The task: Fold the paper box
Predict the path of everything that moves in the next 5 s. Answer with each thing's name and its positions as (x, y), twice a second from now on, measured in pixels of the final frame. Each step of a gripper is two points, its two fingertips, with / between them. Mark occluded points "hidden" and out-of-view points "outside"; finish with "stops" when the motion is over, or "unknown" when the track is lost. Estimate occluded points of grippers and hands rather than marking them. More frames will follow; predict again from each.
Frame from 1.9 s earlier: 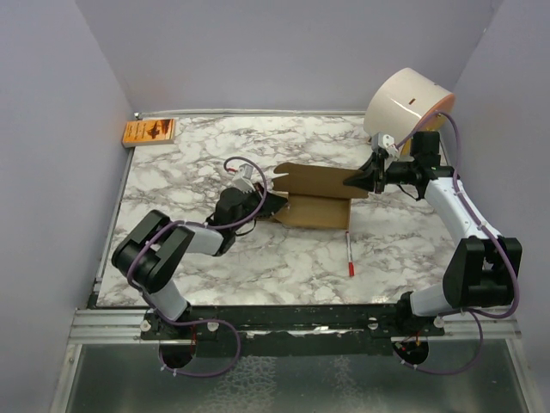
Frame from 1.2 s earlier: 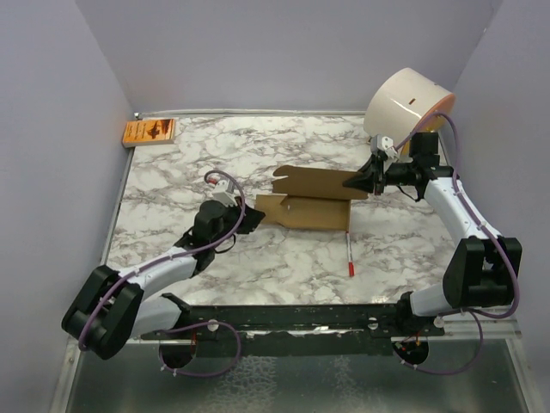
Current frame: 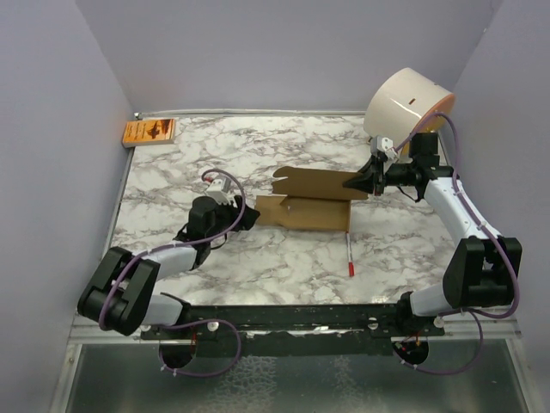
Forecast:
robot's left gripper: (245, 211)/(258, 212) (260, 206)/(260, 206) (268, 203)/(268, 203) (275, 206)/(275, 206) (280, 205)/(280, 205) (277, 204)/(286, 208) (278, 203)/(286, 207) (280, 210)/(283, 210) (281, 213)/(284, 212) (282, 210)/(284, 208) (284, 206)/(284, 206)

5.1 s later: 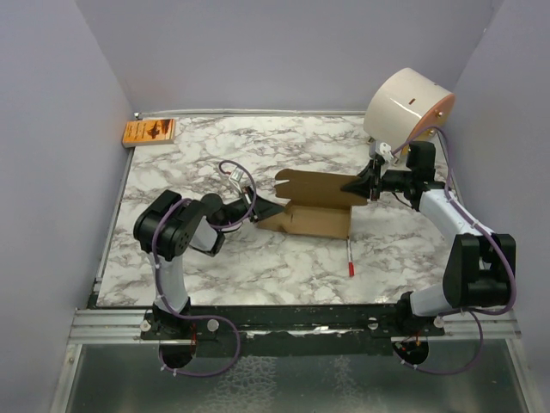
robot's left gripper: (284, 206)/(284, 206) (248, 190)/(248, 190) (240, 195)/(240, 195) (264, 206)/(264, 206) (276, 212)/(276, 212) (278, 214)/(280, 215) (281, 214)/(287, 216) (288, 216)/(294, 217) (290, 217)/(296, 218) (291, 212)/(291, 212) (283, 202)/(288, 202)

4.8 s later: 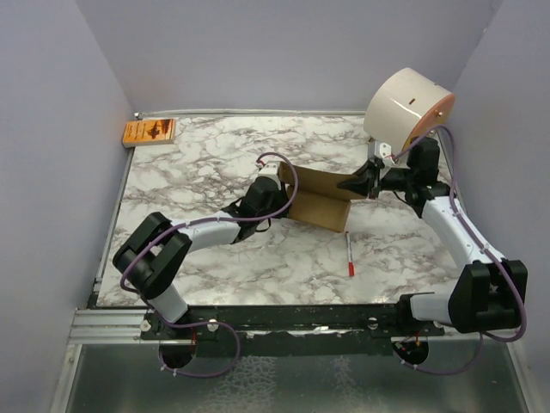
brown cardboard box: (319, 197) (312, 198) (308, 198) (308, 197) (307, 198) (309, 192) (310, 191) (311, 192) (311, 195) stops
robot's left gripper: (285, 203)/(289, 203) (281, 202)/(286, 202) (278, 201)/(284, 201) (279, 198)/(280, 198) (272, 200)/(283, 201) (270, 208)/(288, 212) (254, 208)/(278, 211) (256, 213)/(268, 208) (265, 218)/(278, 210) (274, 209)/(285, 201) (264, 218)/(277, 210)
robot's right gripper: (337, 185)/(337, 183) (331, 185)/(331, 184) (328, 183)/(328, 182) (327, 185)/(327, 184) (326, 186)/(326, 184) (331, 183)/(331, 182) (335, 181)/(335, 180) (338, 181)/(338, 180) (338, 182)/(338, 181) (336, 188)/(336, 187) (337, 188)/(337, 187)

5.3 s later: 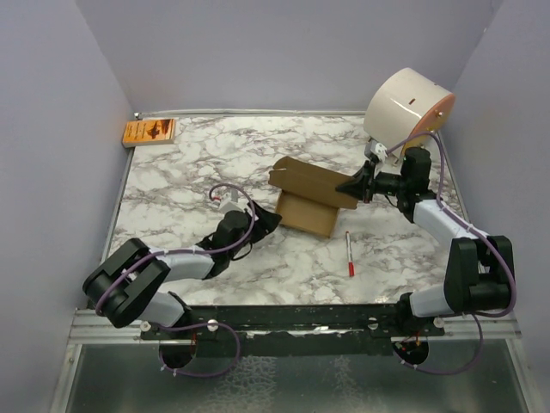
brown cardboard box: (310, 196) (312, 196) (312, 195) (312, 195) (310, 179) (304, 174) stops
robot's left gripper: (267, 224)/(280, 216) (280, 213)/(288, 208) (280, 200)/(283, 198) (274, 219)/(287, 218) (264, 214)/(278, 219) (241, 209)/(262, 214) (285, 210)/(304, 211) (324, 227)/(350, 232) (342, 238)/(355, 240) (340, 244)/(351, 245) (343, 245)/(345, 246)
robot's right gripper: (337, 187)/(337, 186) (335, 193)/(335, 191) (334, 194)/(334, 193) (337, 186)/(337, 185) (326, 163)/(327, 158) (337, 155)/(353, 132) (347, 208)/(362, 190) (352, 186)/(373, 177) (351, 171)/(372, 166) stops

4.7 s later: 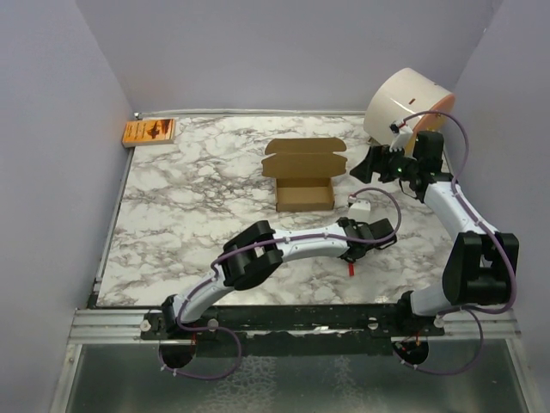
white marker with red cap: (350, 254) (340, 254) (316, 233) (305, 200) (304, 190) (303, 197) stops
robot's left gripper: (341, 245)/(349, 246) (341, 244)/(342, 244) (316, 231)/(317, 231) (322, 183)/(322, 183) (310, 181)/(312, 184) (294, 167)/(310, 190) (227, 152)/(252, 157) (228, 144)/(248, 146) (234, 133)/(251, 141) (239, 149)/(251, 154) (251, 157)/(258, 161)
robot's right gripper: (352, 172)/(373, 168) (352, 172)/(373, 169) (349, 177)/(369, 171) (350, 180)/(368, 171) (351, 180)/(368, 171) (349, 184)/(364, 172) (348, 177)/(354, 152) (347, 162)/(354, 143) (347, 155)/(353, 140) (345, 162)/(349, 154) (340, 162)/(342, 158)

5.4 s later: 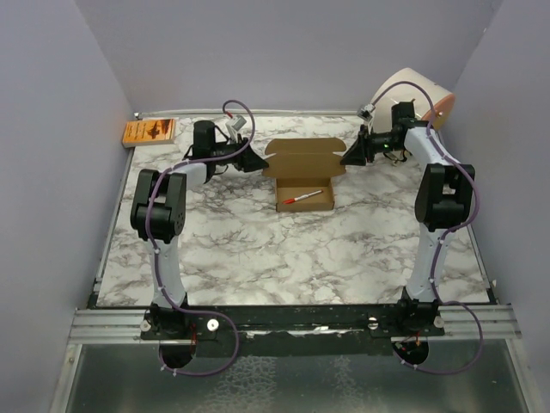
brown cardboard box: (304, 174) (304, 174) (304, 175) (302, 176) (300, 176) (295, 176) (295, 177) (294, 178) (294, 181) (293, 186) (292, 192)
white marker with red cap: (303, 197) (303, 197) (303, 198) (299, 204) (296, 209) hidden hidden hidden hidden hidden hidden
robot's left gripper: (263, 161)/(267, 163) (265, 157)/(268, 159) (267, 159)/(268, 159) (268, 165)/(268, 165) (267, 164)/(267, 164) (268, 167)/(268, 167) (267, 162)/(267, 162) (265, 168)/(265, 168) (267, 173)/(267, 173) (265, 180)/(265, 180) (266, 185)/(266, 185)
robot's right gripper: (340, 163)/(341, 159) (340, 163)/(341, 159) (341, 162)/(341, 161) (341, 168)/(341, 168) (333, 173)/(334, 173) (329, 162)/(330, 161) (326, 165)/(327, 164) (321, 169)/(323, 169) (321, 172)/(322, 171) (318, 180)/(320, 180) (319, 188)/(321, 187)

